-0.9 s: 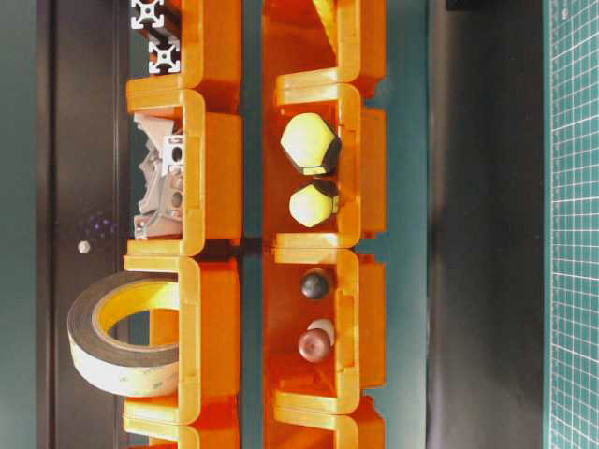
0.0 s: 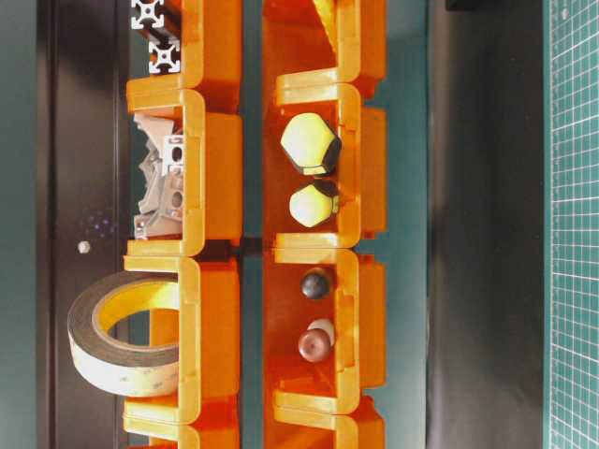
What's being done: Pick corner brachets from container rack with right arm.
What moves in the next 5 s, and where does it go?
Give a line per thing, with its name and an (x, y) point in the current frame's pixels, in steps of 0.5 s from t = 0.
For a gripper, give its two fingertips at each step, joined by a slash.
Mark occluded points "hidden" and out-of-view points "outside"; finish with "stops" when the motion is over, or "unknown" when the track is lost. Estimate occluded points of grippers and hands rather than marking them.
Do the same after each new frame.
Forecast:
silver corner bracket: (152, 168) (152, 168) (152, 168) (152, 168) (151, 169) (150, 169) (141, 172) (124, 178) (103, 183) (22, 191) hidden
silver corner bracket: (153, 196) (153, 196) (153, 196) (153, 196) (151, 200) (146, 214) (140, 223) (133, 226) (140, 224) (150, 221) (150, 221)
black robot gripper: outside (33, 98)/(0, 111) (91, 138)/(62, 153) (128, 159)/(107, 178) (151, 160)/(143, 186) (157, 169)/(154, 191) (153, 177)/(155, 195) (140, 185)/(143, 198) (119, 191)/(121, 202) (47, 195)/(25, 208) outside

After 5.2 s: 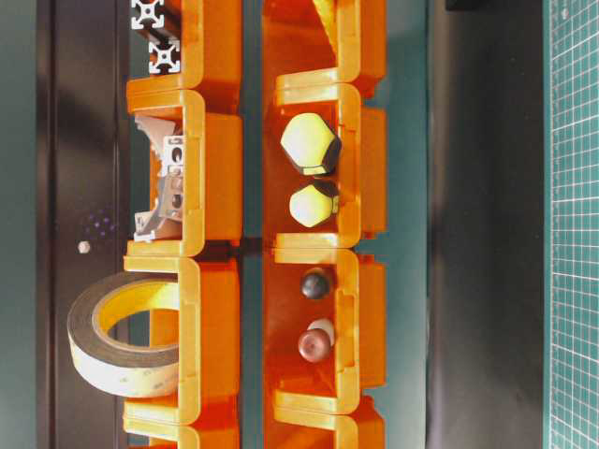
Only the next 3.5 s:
black robot gripper: outside outside outside (553, 169)/(597, 128) (548, 193)/(597, 157) (486, 165)/(570, 126) (372, 69)/(431, 11) outside

